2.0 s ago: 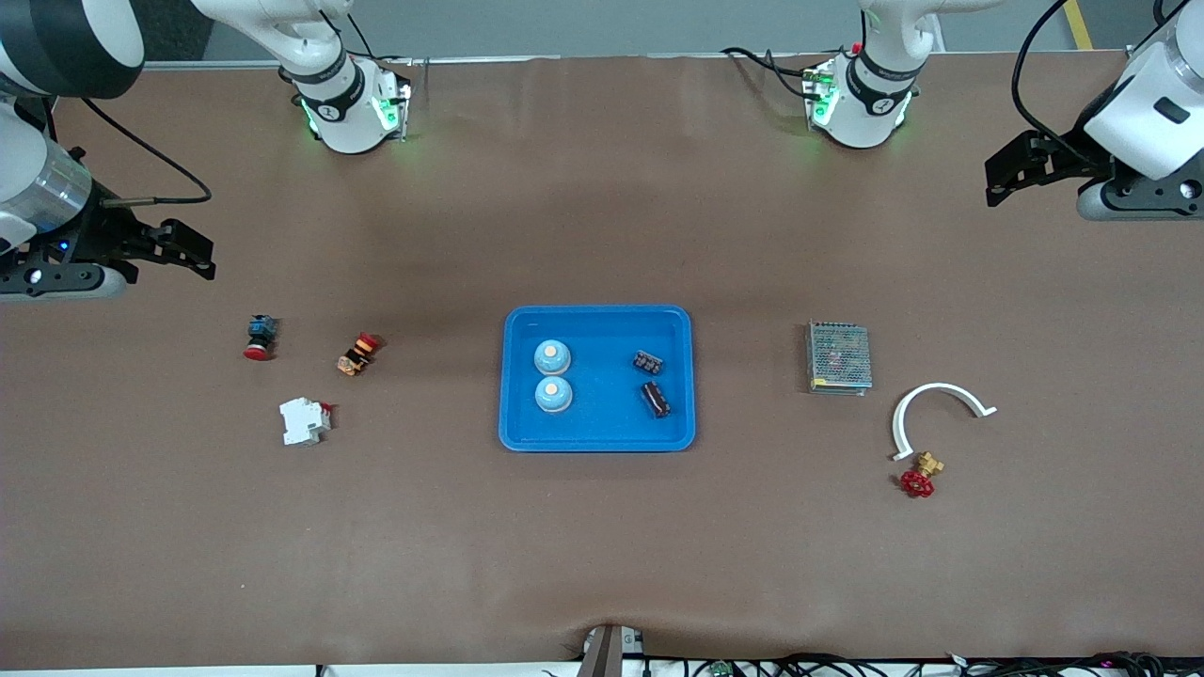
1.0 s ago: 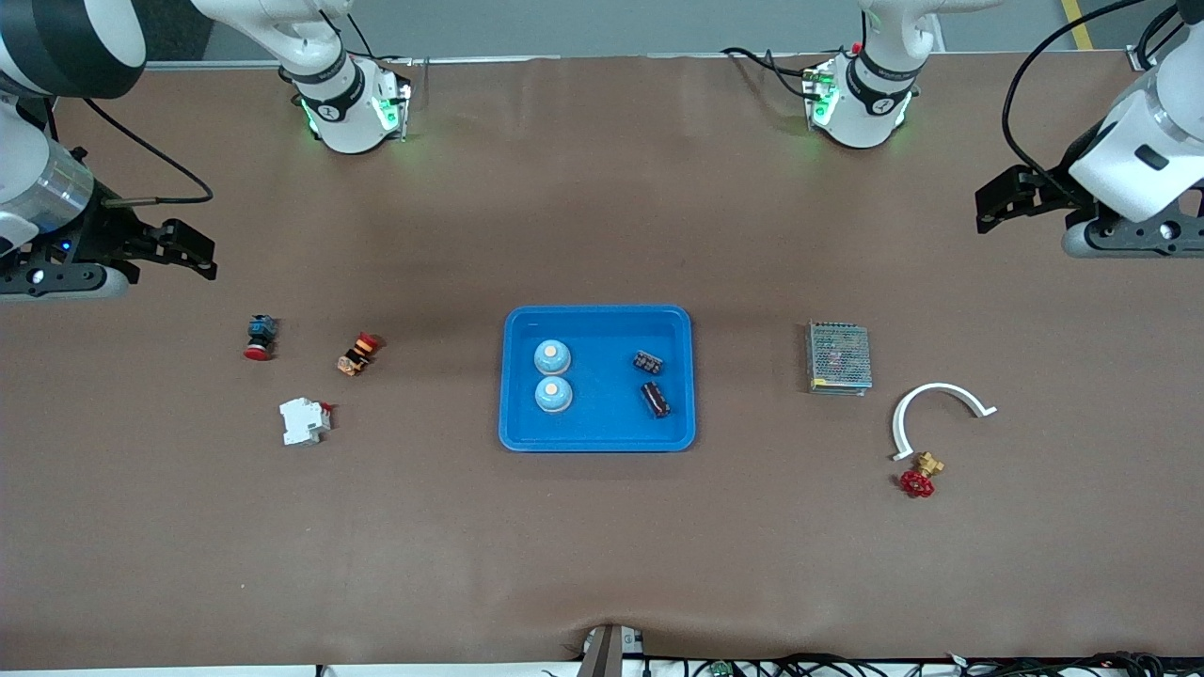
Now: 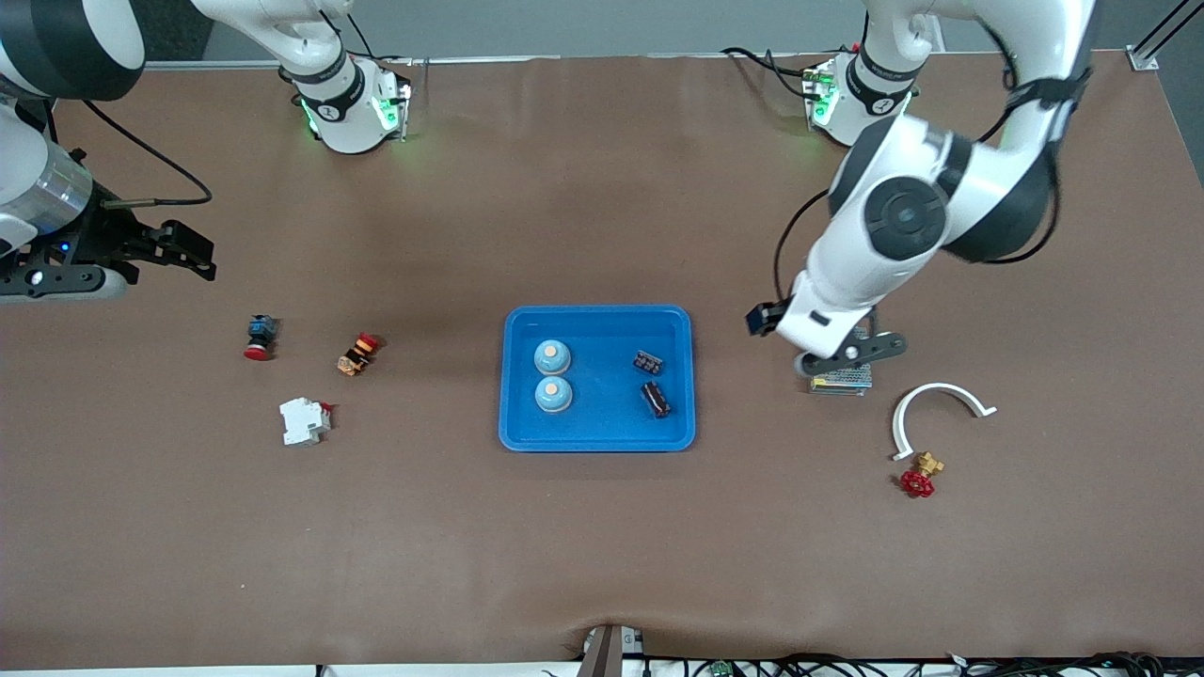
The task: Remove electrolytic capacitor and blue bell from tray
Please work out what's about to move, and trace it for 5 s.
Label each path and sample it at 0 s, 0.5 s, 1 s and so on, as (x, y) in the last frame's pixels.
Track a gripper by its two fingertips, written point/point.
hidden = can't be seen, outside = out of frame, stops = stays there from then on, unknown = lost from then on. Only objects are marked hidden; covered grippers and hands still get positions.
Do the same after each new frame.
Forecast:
robot's left gripper: (762, 331)/(820, 317) (689, 364)/(725, 346) (642, 376)/(674, 356) (623, 369)/(651, 349) (627, 369)/(652, 349) (633, 367)/(646, 356) (656, 373)/(670, 360) (753, 375)/(768, 362) (855, 383)/(870, 372) (909, 390)/(925, 379) (928, 401)/(943, 392)
robot's right gripper: (140, 278)/(211, 275) (222, 289)/(289, 294) (376, 303)/(437, 303) (470, 333)/(526, 332) (492, 362)/(544, 361) (517, 370)/(568, 367) (520, 382)/(571, 379) (525, 394)/(574, 393) stops

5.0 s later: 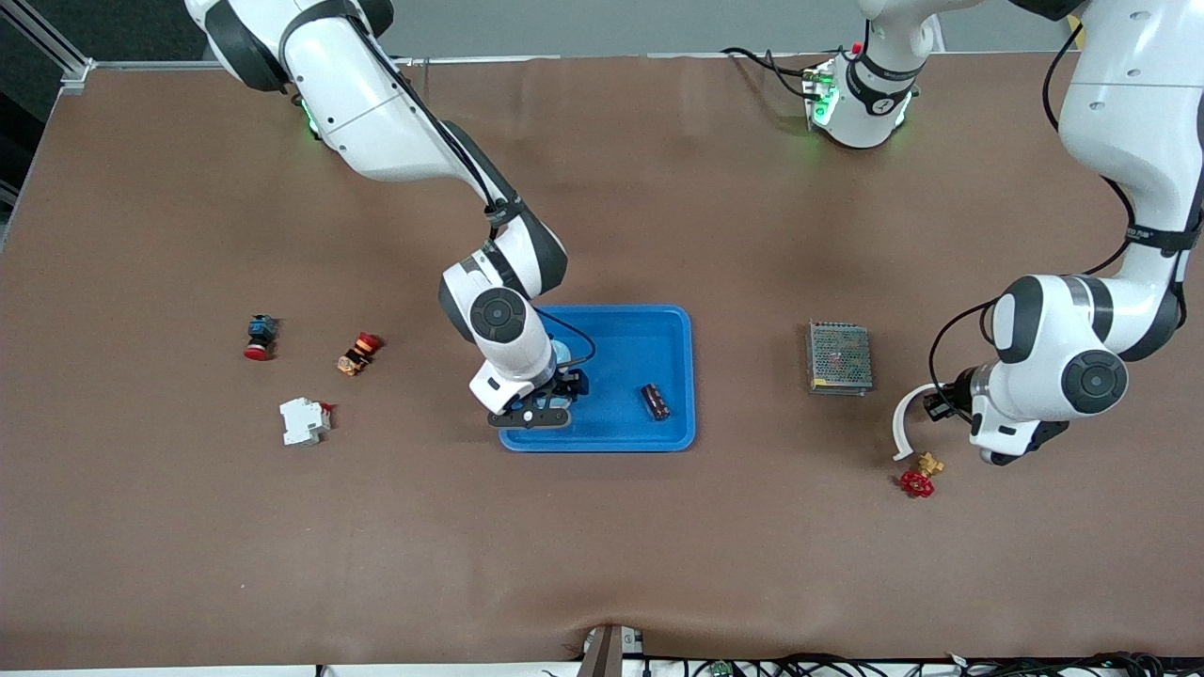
light blue bell: (553, 395) (553, 395) hidden (418, 385) (311, 404) (213, 433) (206, 452) (228, 459) stops
robot's left gripper: (929, 401)/(944, 391) (938, 403)/(953, 395) (928, 408)/(953, 394) (914, 417)/(958, 394) (907, 413)/(953, 389) (906, 390)/(954, 363) (922, 371)/(966, 342) (928, 366)/(968, 333) (923, 369)/(956, 332) (924, 376)/(954, 337) (933, 387)/(961, 347)
robot's right gripper: (524, 398)/(573, 396) (533, 401)/(566, 399) (535, 400)/(569, 399) (474, 378)/(514, 368) (286, 414)/(324, 390) (191, 447)/(224, 415) (188, 469)/(215, 436) (214, 475)/(239, 443) (221, 477)/(243, 445) (228, 476)/(248, 444) (219, 481)/(248, 436)

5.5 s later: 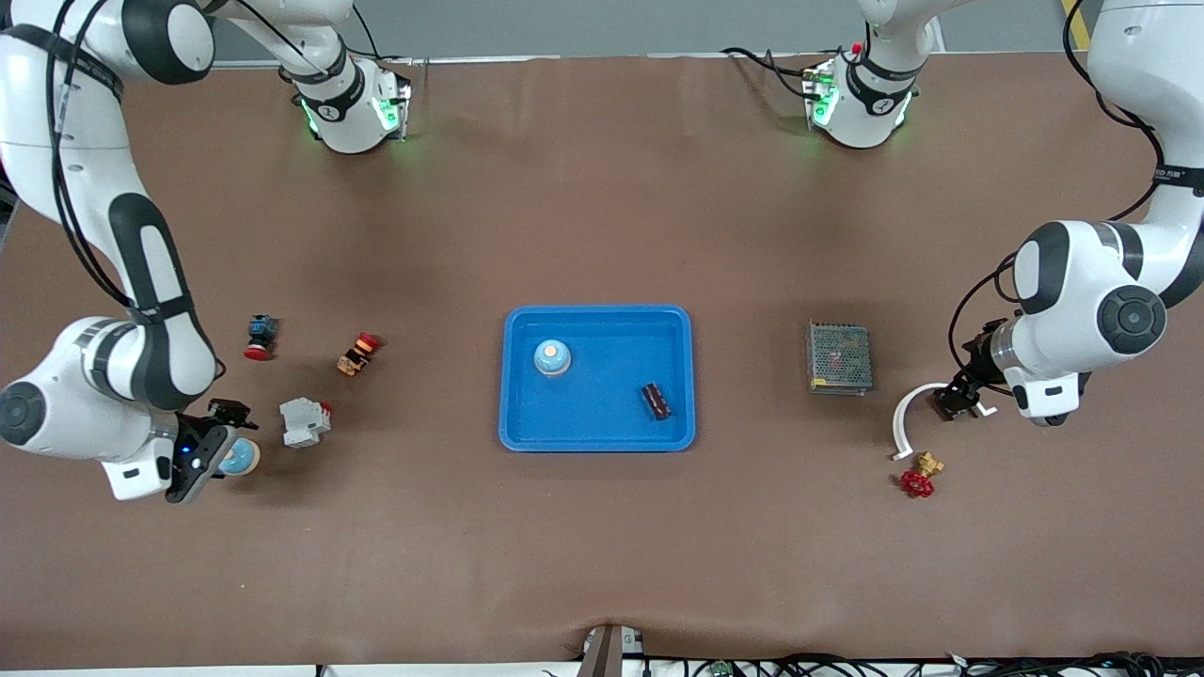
robot's left gripper: (940, 395)/(965, 352) (904, 405)/(922, 358) (792, 416)/(812, 369) (683, 402)/(703, 380) (642, 401)/(661, 383) (646, 406)/(658, 396) (680, 429)/(692, 417) (769, 420)/(782, 408) (840, 412)/(855, 402) (910, 419)/(926, 410) (951, 420)/(968, 413)
robot's right gripper: (219, 472)/(250, 427) (217, 443)/(260, 404) (304, 387)/(360, 363) (411, 362)/(471, 356) (492, 364)/(546, 364) (512, 364)/(564, 363) (521, 359)/(571, 357) (521, 364)/(570, 362) (524, 365)/(572, 363) stops

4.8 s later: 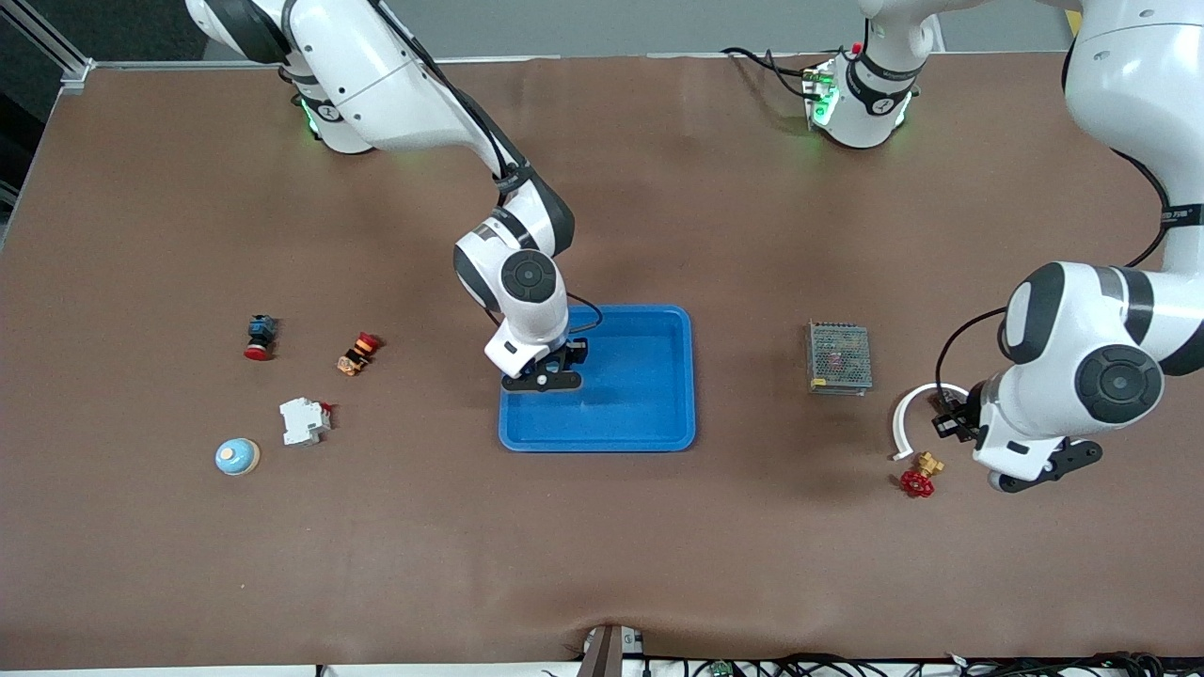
light blue bell: hidden hidden hidden (373, 320) hidden (224, 342) (256, 344) (272, 346) (284, 348) (297, 350) (310, 352)
robot's left gripper: (946, 420)/(963, 413) (960, 419)/(978, 412) (993, 427)/(1010, 422) (985, 451)/(1002, 447) (973, 460)/(990, 456) (983, 458)/(999, 454) (978, 458)/(994, 454) (975, 457)/(992, 453) (971, 452)/(987, 448) (969, 448)/(985, 445) (968, 436)/(984, 432)
robot's right gripper: (532, 367)/(565, 366) (532, 367)/(565, 365) (486, 339)/(523, 334) (374, 319)/(415, 305) (220, 334)/(256, 308) (205, 357)/(236, 330) (242, 361)/(271, 336) (255, 362)/(283, 338) (272, 361)/(299, 338) (292, 366)/(317, 343) (299, 367)/(323, 344)

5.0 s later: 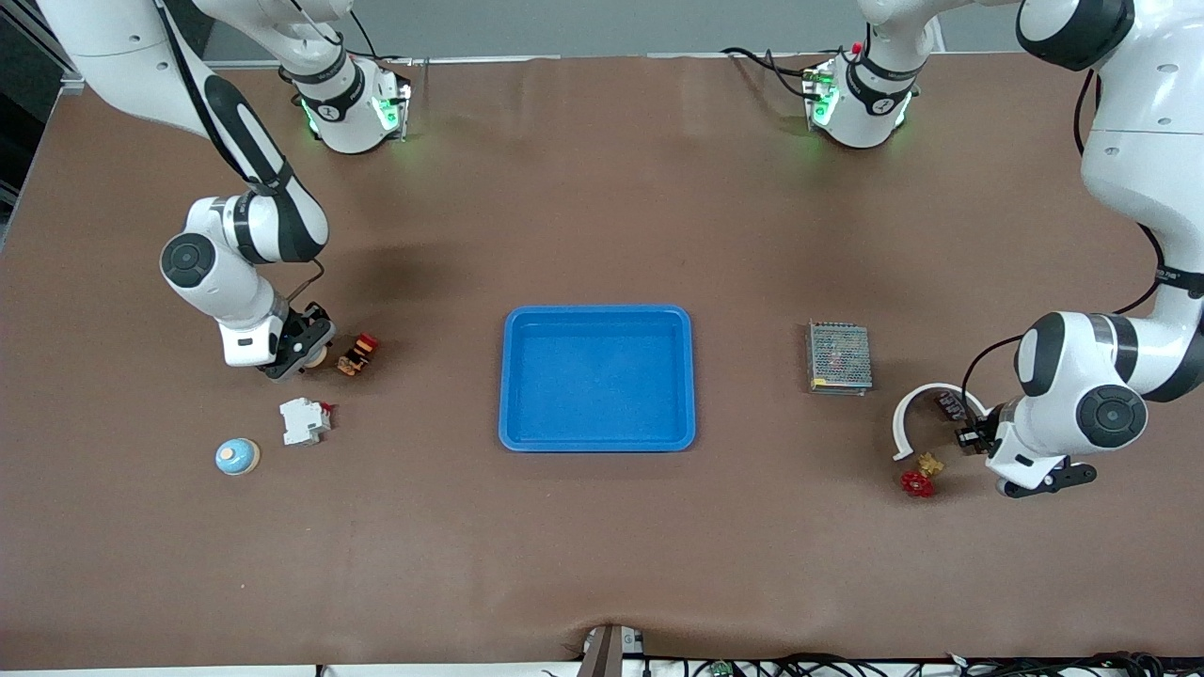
robot's left gripper: (968, 435)/(984, 430) (970, 425)/(986, 421) (969, 425)/(985, 420) (967, 426)/(983, 421) (961, 431)/(977, 425) (968, 438)/(983, 432) (964, 440)/(979, 435) (960, 447)/(981, 440) (973, 481)/(1026, 464) (977, 460)/(1046, 447) (993, 396)/(1071, 388)
robot's right gripper: (299, 367)/(323, 344) (302, 368)/(326, 344) (294, 373)/(329, 338) (282, 379)/(319, 342) (290, 370)/(338, 336) (351, 299)/(412, 284) (198, 266)/(276, 260) (78, 279)/(158, 282) (58, 304)/(139, 309) (73, 311)/(149, 316) (95, 294)/(167, 298)

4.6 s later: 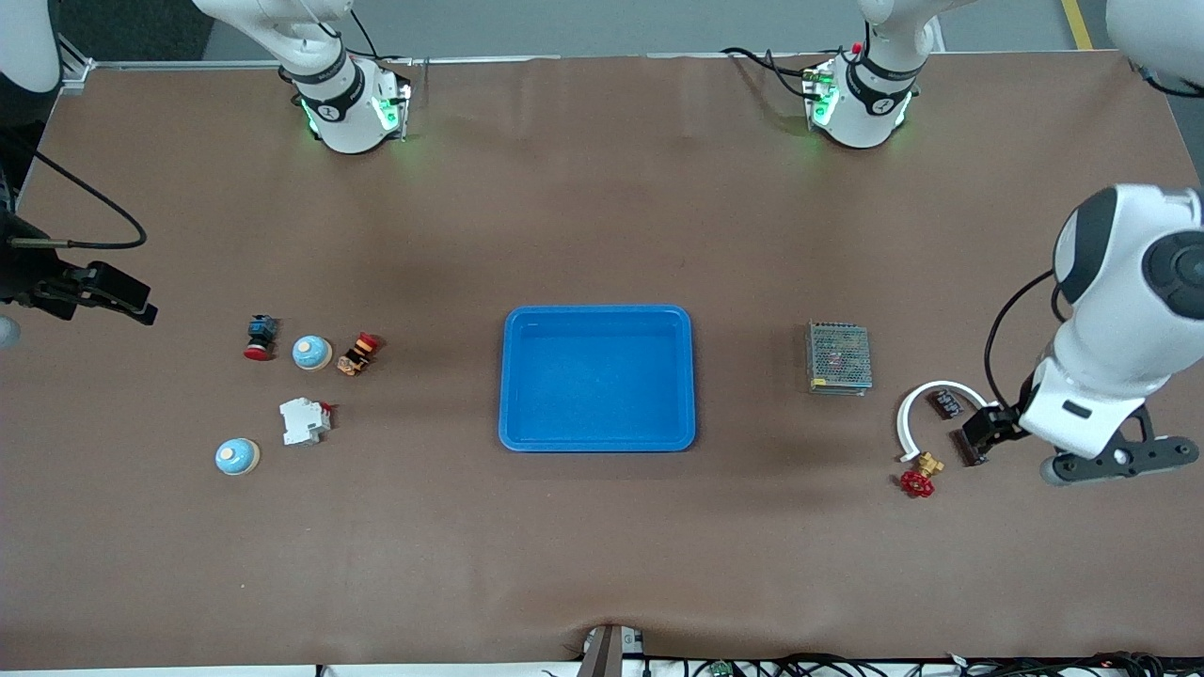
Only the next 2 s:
robot's left gripper: (982, 446)/(1055, 434) (997, 382)/(1076, 374) (973, 314)/(1051, 307) (970, 261)/(1048, 260) (986, 235)/(1068, 236)
robot's right gripper: (78, 313)/(152, 318) (97, 292)/(169, 295) (99, 288)/(171, 293) (77, 283)/(150, 289) (73, 275)/(147, 280)

